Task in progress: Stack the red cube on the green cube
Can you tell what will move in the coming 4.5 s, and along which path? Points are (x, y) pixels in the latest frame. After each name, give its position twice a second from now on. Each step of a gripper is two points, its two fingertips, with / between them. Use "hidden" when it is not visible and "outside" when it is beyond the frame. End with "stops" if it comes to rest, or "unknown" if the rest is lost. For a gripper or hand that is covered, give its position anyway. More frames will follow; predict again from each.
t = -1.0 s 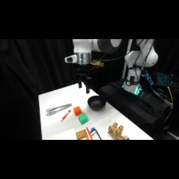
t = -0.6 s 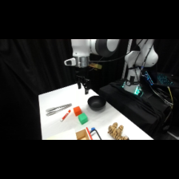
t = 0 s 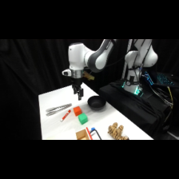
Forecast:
red cube: (77, 111) (77, 111) (77, 111) (77, 111) (77, 111) (77, 110) (79, 108) (82, 110) (83, 113) (82, 114)
gripper: (75, 93)/(80, 99) (74, 98)/(77, 105) (73, 102)/(77, 109) (76, 105)/(79, 112) (77, 109)/(80, 114) (77, 108)/(80, 113) (79, 105)/(82, 109) (82, 108)/(85, 112) (83, 111)/(86, 115) (82, 111)/(86, 117)

